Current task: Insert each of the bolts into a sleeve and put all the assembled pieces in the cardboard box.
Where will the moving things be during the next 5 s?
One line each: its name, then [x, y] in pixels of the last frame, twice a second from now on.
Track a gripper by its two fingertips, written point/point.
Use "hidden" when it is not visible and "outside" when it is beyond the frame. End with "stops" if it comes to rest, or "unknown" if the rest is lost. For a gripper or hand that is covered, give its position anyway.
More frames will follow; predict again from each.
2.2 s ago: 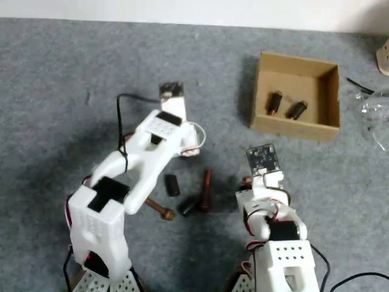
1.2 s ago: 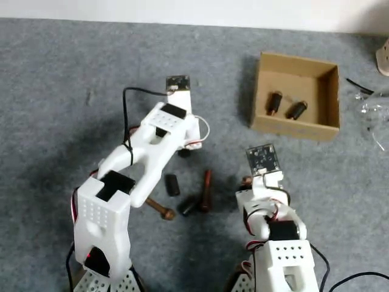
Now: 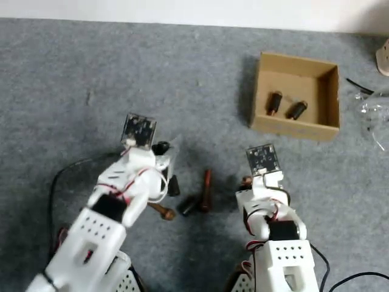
black sleeve: [162, 148] [159, 147] [157, 141] [157, 141] [157, 141] [177, 155] hidden hidden hidden [216, 187] [216, 187]
left gripper: [157, 145]/[181, 137] [156, 144]/[179, 137] [153, 138]/[167, 141] [153, 138]/[167, 141] [153, 138]/[168, 141] [174, 151]/[191, 155] [209, 181]/[221, 188] [208, 182]/[221, 189] [186, 171]/[198, 177] [148, 160]/[160, 163] [109, 155]/[122, 154]
right gripper: [249, 187]/[255, 186] [250, 187]/[256, 186] [250, 187]/[256, 186] [250, 187]/[256, 186] [250, 187]/[257, 186] [254, 187]/[260, 186] [259, 185]/[265, 184] [261, 183]/[267, 182] [261, 183]/[267, 182] [261, 184]/[267, 184] [254, 185]/[261, 184]

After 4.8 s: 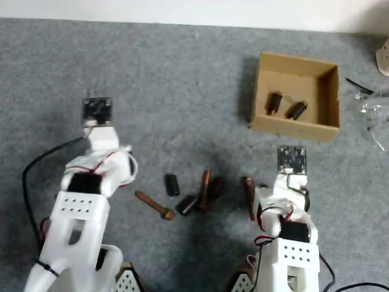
left gripper: [111, 155]/[123, 155] [107, 155]/[119, 154] [102, 155]/[114, 154] [100, 155]/[112, 153] [100, 155]/[112, 153] [101, 155]/[114, 154] [103, 156]/[116, 155] [105, 156]/[117, 156] [105, 156]/[117, 156] [105, 156]/[117, 156] [115, 161]/[125, 166]
right gripper: [261, 186]/[267, 186] [243, 183]/[252, 182] [225, 181]/[237, 179] [214, 183]/[231, 184] [211, 186]/[230, 188] [210, 187]/[228, 186] [210, 188]/[226, 184] [209, 188]/[224, 183] [207, 187]/[221, 183] [212, 186]/[224, 182] [222, 185]/[234, 182]

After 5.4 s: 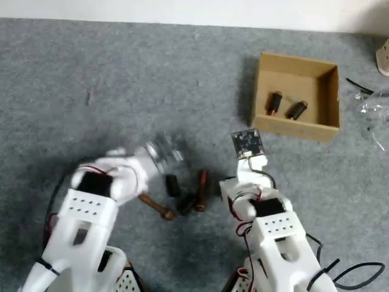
copper bolt: [155, 206] hidden hidden hidden [155, 206] [155, 206] hidden hidden hidden hidden [138, 130]
left gripper: [123, 165]/[131, 175] [144, 190]/[143, 211] [144, 190]/[140, 211] [148, 193]/[143, 217] [153, 196]/[148, 224] [155, 198]/[151, 220] [156, 198]/[153, 210] [156, 183]/[157, 191] [155, 158]/[160, 165] [146, 139]/[154, 143] [133, 129]/[143, 132]
right gripper: [230, 185]/[242, 182] [239, 183]/[250, 181] [246, 180]/[257, 180] [247, 179]/[259, 179] [247, 179]/[259, 179] [247, 179]/[259, 179] [247, 179]/[259, 179] [247, 178]/[259, 178] [246, 177]/[258, 177] [246, 176]/[258, 176] [244, 174]/[256, 174]

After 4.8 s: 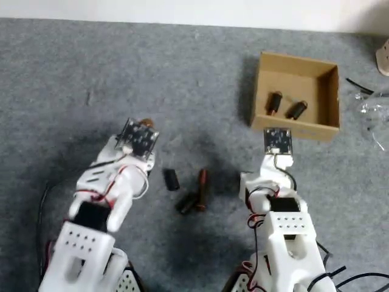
black sleeve: hidden hidden [245, 166] [245, 163] [233, 156] [210, 152] [195, 158] [191, 161] [191, 161] hidden hidden
copper bolt: [145, 130] [129, 130] [122, 128] [125, 127] [126, 129] [122, 125] [129, 120] [157, 126] [172, 136] [182, 148] [185, 153]
left gripper: [139, 128]/[149, 131] [124, 130]/[134, 133] [117, 129]/[127, 129] [121, 127]/[132, 125] [122, 129]/[133, 128] [116, 125]/[128, 121] [120, 118]/[134, 112] [146, 124]/[162, 120] [162, 134]/[177, 130] [174, 146]/[188, 145] [178, 151]/[192, 150]
right gripper: [246, 176]/[258, 176] [242, 170]/[254, 170] [239, 165]/[251, 164] [238, 161]/[251, 160] [226, 155]/[239, 152] [203, 151]/[215, 147] [188, 159]/[200, 153] [184, 162]/[196, 155] stops

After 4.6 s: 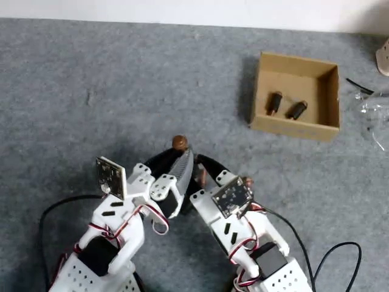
black sleeve: hidden hidden [195, 162] [205, 157] [220, 156] [236, 156] [253, 156] [254, 157] [255, 159] [256, 161] hidden
copper bolt: [184, 151] [185, 153] [195, 161] [205, 156] [220, 155] [236, 155] [253, 155] [254, 156] [255, 158] [256, 159] hidden
left gripper: [177, 149]/[190, 148] [179, 151]/[192, 150] [183, 153]/[222, 175] [147, 135]/[188, 139] [138, 136]/[168, 136] [135, 140]/[152, 141] [132, 145]/[136, 146] [127, 146]/[131, 147] [122, 147]/[126, 148] stops
right gripper: [184, 162]/[196, 156] [184, 163]/[197, 157] [189, 160]/[201, 153] [198, 155]/[211, 149] [213, 153]/[226, 148] [230, 153]/[243, 149] [246, 152]/[260, 150] [247, 154]/[261, 151] [249, 155]/[262, 153] [258, 141]/[270, 140] [277, 101]/[289, 103]

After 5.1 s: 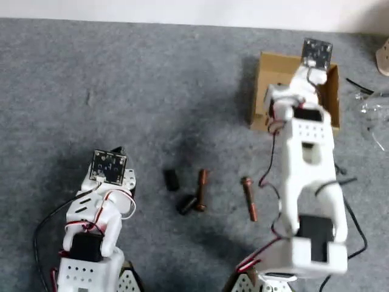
left gripper: [120, 147]/[124, 148] [120, 147]/[124, 147] [120, 146]/[123, 147] [120, 145]/[123, 146] [120, 145]/[123, 146] [119, 144]/[123, 144] [119, 144]/[123, 144] [119, 143]/[123, 143] [114, 143]/[118, 143] stops
right gripper: [281, 93]/[292, 96] [302, 105]/[310, 113] [310, 108]/[312, 120] [303, 106]/[315, 122] [294, 100]/[309, 114] [260, 104]/[280, 110] [222, 144]/[242, 144] [190, 169]/[208, 165] [180, 192]/[198, 190] [180, 200]/[198, 198] [187, 198]/[203, 198]

